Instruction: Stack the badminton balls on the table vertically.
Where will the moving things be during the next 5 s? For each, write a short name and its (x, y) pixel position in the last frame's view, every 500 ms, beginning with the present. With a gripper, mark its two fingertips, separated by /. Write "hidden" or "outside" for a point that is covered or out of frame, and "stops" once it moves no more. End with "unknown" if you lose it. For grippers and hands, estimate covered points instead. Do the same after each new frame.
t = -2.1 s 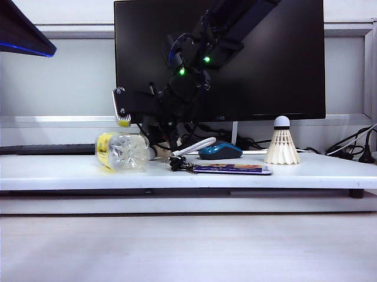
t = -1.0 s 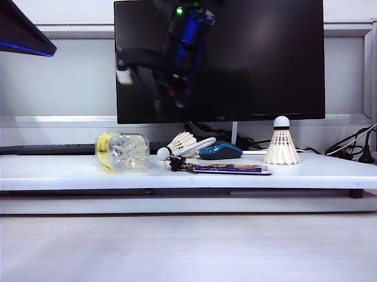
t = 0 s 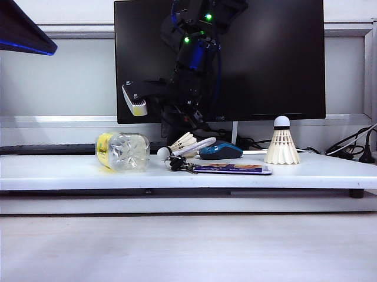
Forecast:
robot's right gripper: (167, 146)/(163, 139) (164, 151)/(160, 143) (163, 152)/(159, 143) (163, 155)/(161, 149) (165, 155)/(163, 150) (169, 151)/(165, 145) (175, 151)/(170, 145) (177, 154)/(172, 146) (175, 157)/(170, 149) (172, 155)/(169, 149) (173, 130)/(171, 124)

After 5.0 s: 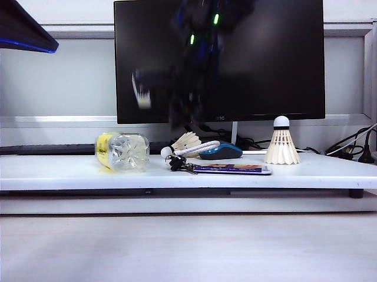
white feather shuttlecock: (183, 146) (183, 146) (184, 146) (184, 146) (183, 147) (182, 147) (183, 147) (182, 147) (182, 146) (183, 121) (193, 100)
robot's left gripper: (58, 49)/(58, 49) (58, 48)/(58, 48) (58, 48)/(58, 48) (59, 46)/(59, 46) (60, 45)/(60, 45) (60, 44)/(60, 44) (61, 43)/(61, 43) (61, 43)/(61, 43) (61, 43)/(61, 43) (62, 41)/(62, 41) (63, 36)/(63, 36)
robot's right gripper: (173, 133)/(171, 127) (176, 136)/(172, 129) (172, 144)/(168, 137) (173, 149)/(169, 143) (172, 156)/(167, 148) (173, 160)/(166, 148) (169, 161)/(163, 148) (168, 161)/(164, 152) (169, 157)/(166, 149) (166, 124)/(168, 116) (170, 81)/(178, 78)

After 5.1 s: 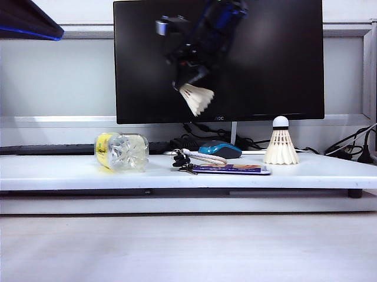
white feather shuttlecock: (194, 97) (217, 68) (250, 35) (280, 1) hidden hidden (306, 29) (288, 83) (286, 104) (284, 112) (282, 120)
robot's left gripper: (63, 36)/(63, 36) (63, 36)/(63, 36) (63, 36)/(63, 36) (64, 34)/(64, 34) (65, 30)/(65, 30) (65, 28)/(65, 28) (64, 34)/(64, 34) (64, 38)/(64, 38) (63, 43)/(63, 43) stops
robot's right gripper: (175, 85)/(183, 83) (198, 50)/(207, 52) (234, 5)/(242, 10) outside outside outside outside/(314, 2) (286, 59)/(296, 64) (284, 87)/(294, 92) (284, 92)/(293, 96) (280, 97)/(290, 101)

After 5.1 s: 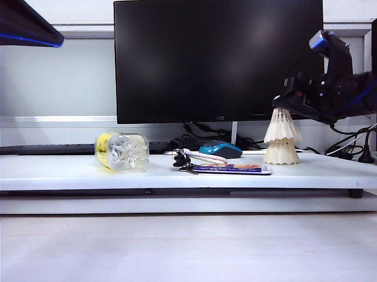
robot's left gripper: (63, 43)/(63, 43) (64, 43)/(64, 43) (57, 18)/(57, 18) outside outside outside outside outside outside outside outside
robot's right gripper: (280, 102)/(290, 106) (276, 98)/(292, 103) (281, 23)/(291, 30) outside outside outside outside outside outside outside outside

